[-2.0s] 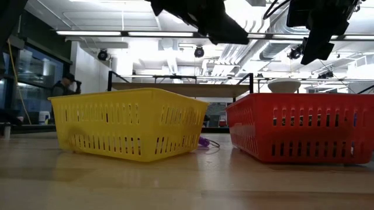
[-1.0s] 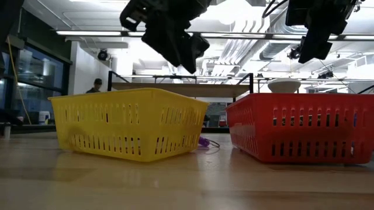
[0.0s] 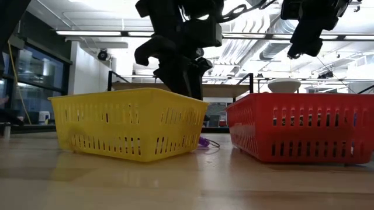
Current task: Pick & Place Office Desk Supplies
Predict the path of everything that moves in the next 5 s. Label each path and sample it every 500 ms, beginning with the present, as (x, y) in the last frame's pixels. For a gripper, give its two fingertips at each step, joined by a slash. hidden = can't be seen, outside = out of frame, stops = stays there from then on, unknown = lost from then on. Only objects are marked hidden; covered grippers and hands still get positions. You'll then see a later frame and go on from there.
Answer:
purple coil keychain: (203, 142) (203, 142) (201, 142) (198, 142) (197, 141) (197, 141) (198, 135) (206, 102) (222, 69) (248, 45) (250, 43)
robot's left gripper: (200, 100)/(191, 101) (200, 112)/(192, 111) (200, 124)/(193, 124) (197, 133)/(191, 135) (192, 135)/(188, 136) (191, 135)/(189, 135) (191, 134)/(189, 134) (204, 86)/(203, 86) (225, 66)/(225, 65) (247, 43)/(247, 43) (250, 39)/(251, 39)
robot's right gripper: (291, 44)/(289, 54) (289, 43)/(288, 53) (288, 41)/(286, 52) (286, 39)/(284, 50) (285, 39)/(283, 50) stops

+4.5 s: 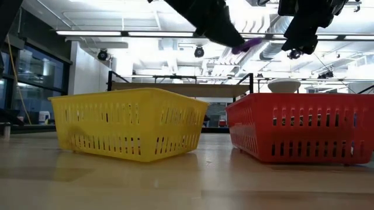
purple coil keychain: (248, 45) (250, 43) (253, 41) (255, 38) (257, 34) (257, 33) (257, 32) (257, 30) (257, 33) (289, 56) (346, 61)
robot's left gripper: (247, 43)/(247, 43) (250, 39)/(251, 39) (250, 39)/(250, 40) (257, 27)/(257, 28) (257, 27)/(257, 28) (258, 26)/(258, 27) (257, 25)/(257, 26) (257, 25)/(257, 26) (256, 26)/(257, 29) (258, 26)/(258, 29) (260, 24)/(260, 27)
robot's right gripper: (284, 38)/(282, 49) (283, 37)/(282, 48) (273, 27)/(272, 39) (273, 26)/(272, 38) (272, 14)/(271, 25) (272, 15)/(271, 24) (272, 18)/(272, 22) (272, 20)/(272, 20) (273, 22)/(273, 22) (301, 42)/(301, 42) (366, 33)/(366, 33)

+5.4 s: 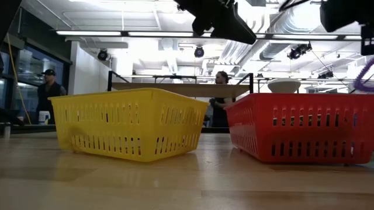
robot's right gripper: outside outside outside outside outside (347, 17)/(342, 31) (298, 26)/(297, 36) (284, 23)/(284, 30) (296, 12)/(295, 20) (307, 9)/(302, 19) (300, 24)/(295, 33)

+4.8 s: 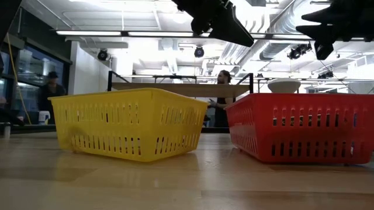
robot's left gripper: (253, 34)/(252, 37) (253, 34)/(252, 37) (253, 35)/(252, 37) (253, 35)/(252, 37) (253, 34)/(253, 36) (244, 28)/(244, 30) (216, 26)/(214, 23) (178, 26)/(174, 23) (142, 36)/(137, 34) (123, 44)/(117, 41) (120, 45)/(114, 43)
robot's right gripper: (301, 19)/(296, 28) (294, 37)/(290, 45) (289, 50)/(287, 58) stops

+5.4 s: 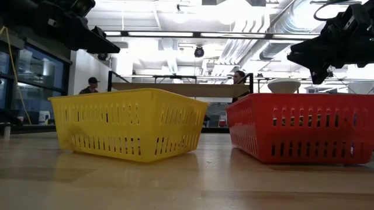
robot's left gripper: (120, 45)/(114, 43) (121, 45)/(114, 43) (120, 49)/(114, 47) (139, 65)/(132, 62) (166, 64)/(158, 60) (175, 91)/(167, 88) (178, 98)/(170, 95) (176, 118)/(166, 115) (178, 121)/(169, 120) (179, 111)/(170, 107) (181, 133)/(172, 131)

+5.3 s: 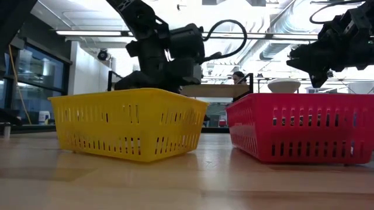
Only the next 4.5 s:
black coil keychain: hidden hidden hidden (200, 100) (215, 76) (230, 52) (240, 35) stops
robot's left gripper: (177, 137)/(168, 136) (174, 137)/(171, 137) (176, 127)/(174, 127) (200, 92)/(199, 93) (227, 46)/(227, 47) (233, 36)/(233, 36) (237, 26)/(238, 26) stops
robot's right gripper: (290, 58)/(287, 65) (290, 58)/(287, 65) (290, 58)/(287, 65) (293, 58)/(289, 66) (287, 62)/(285, 69) (279, 53)/(276, 61) (264, 45)/(260, 51) (242, 40)/(240, 46) (240, 34)/(237, 41) (239, 27)/(236, 35)

